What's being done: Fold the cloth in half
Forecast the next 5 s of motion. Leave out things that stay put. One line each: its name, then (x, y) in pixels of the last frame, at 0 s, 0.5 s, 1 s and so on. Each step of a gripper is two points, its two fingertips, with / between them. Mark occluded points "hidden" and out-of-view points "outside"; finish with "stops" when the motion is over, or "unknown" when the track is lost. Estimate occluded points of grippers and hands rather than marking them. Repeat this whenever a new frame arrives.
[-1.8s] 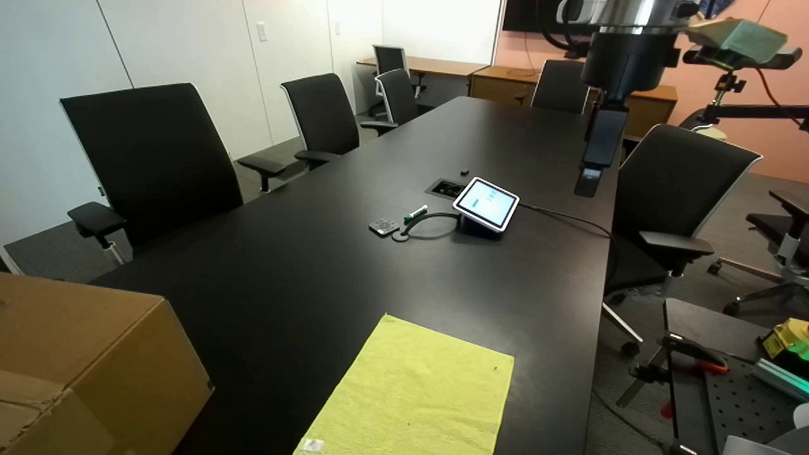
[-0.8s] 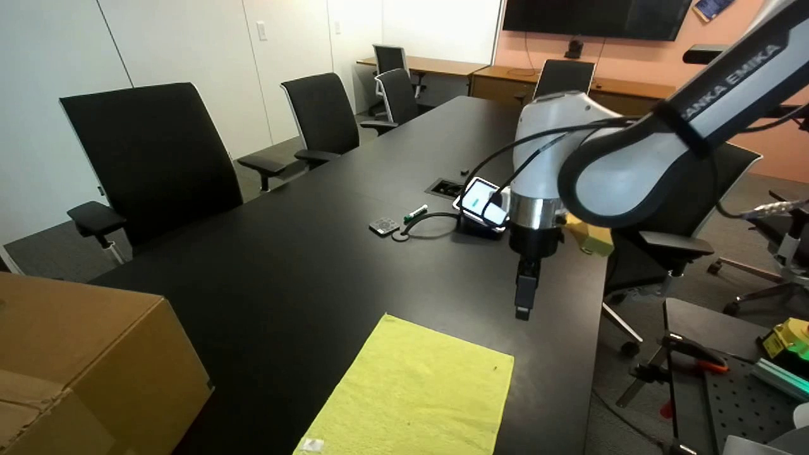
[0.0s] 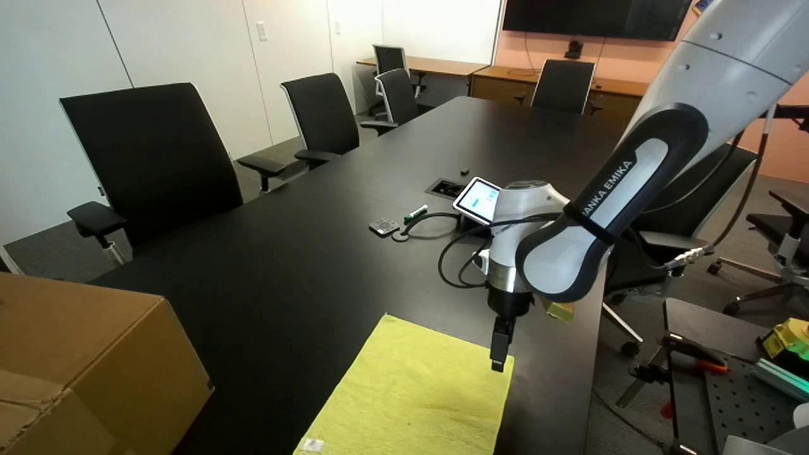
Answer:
gripper: (505, 339)/(498, 368) (509, 350)/(499, 378) (512, 358)/(501, 386) (509, 354)/(498, 382) (505, 348)/(495, 376) (504, 351)/(494, 380) (503, 352)/(494, 376) (496, 358)/(492, 369) (490, 366)/(489, 367) (476, 364)/(475, 366) (460, 352)/(459, 353)

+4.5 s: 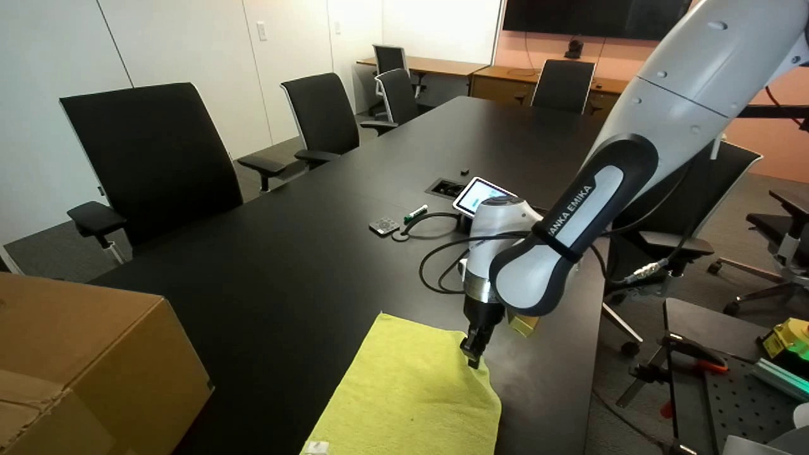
yellow cloth: (410, 398) (400, 396) (387, 395) (381, 392) (372, 388) (365, 387) (361, 388) (356, 385) stops
gripper: (475, 363)/(474, 365) (458, 352)/(457, 352) (425, 338)/(424, 339) (404, 329)/(403, 330) (381, 316)/(380, 317) (353, 315)/(352, 315) (327, 336)/(325, 337) (329, 312)/(323, 316) (337, 301)/(312, 316) (360, 336)/(330, 367) (417, 354)/(401, 396)

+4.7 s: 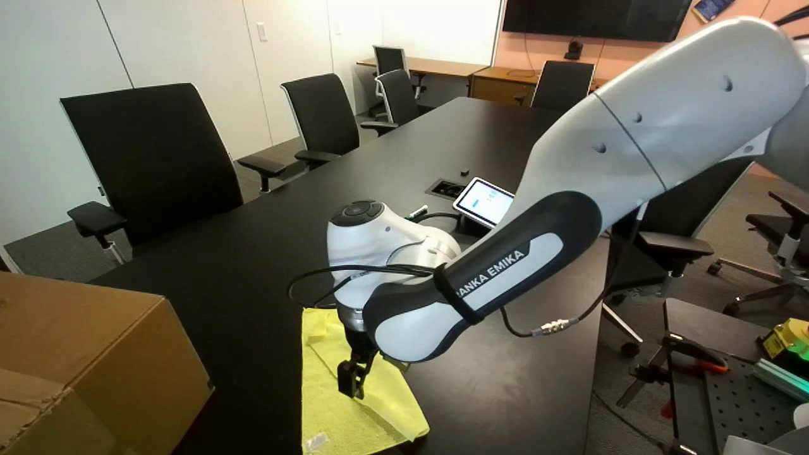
gripper: (383, 353)/(358, 391) (443, 354)/(433, 397) (472, 376)/(468, 423) (473, 410)/outside (462, 419)/outside (442, 405)/outside (435, 407)/outside (430, 408)/outside (423, 395)/(426, 449) (422, 395)/(425, 448) (416, 392)/(418, 444)

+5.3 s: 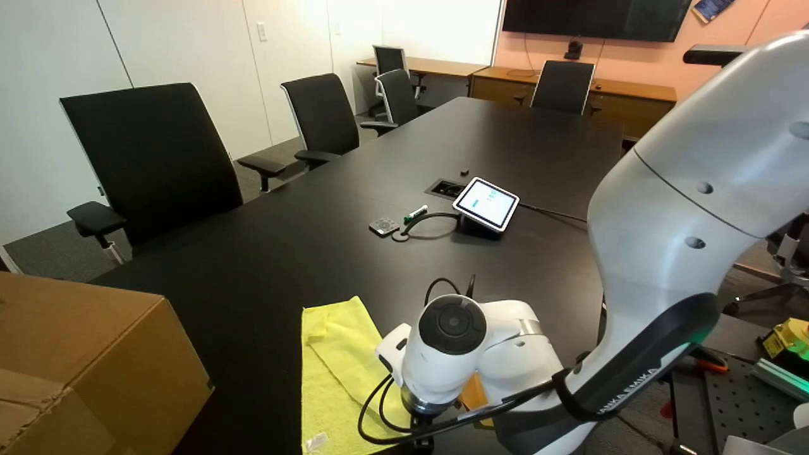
yellow cloth: (355, 383) (354, 383) (350, 383) (346, 382) (343, 382) (335, 382) (327, 383) (323, 382) stops
gripper: (414, 390)/(417, 441) (411, 384)/(413, 434) (410, 397)/(410, 421) (408, 408)/(408, 410) (393, 408)/(393, 411) (364, 407)/(363, 410) (338, 418)/(338, 420) (312, 416)/(311, 418) (294, 400)/(288, 408) (287, 375)/(261, 407) (343, 331)/(316, 373)

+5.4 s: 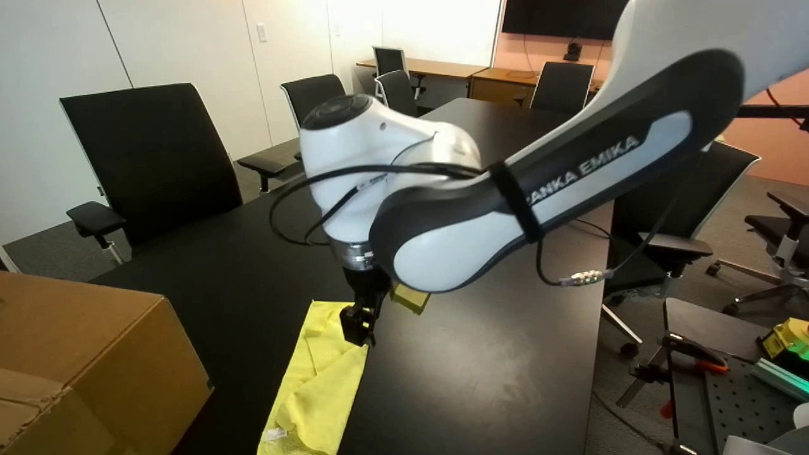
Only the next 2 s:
gripper: (395, 296)/(371, 339) (458, 248)/(439, 287) (539, 201)/(530, 232) (590, 160)/(597, 184) (596, 153)/(607, 176)

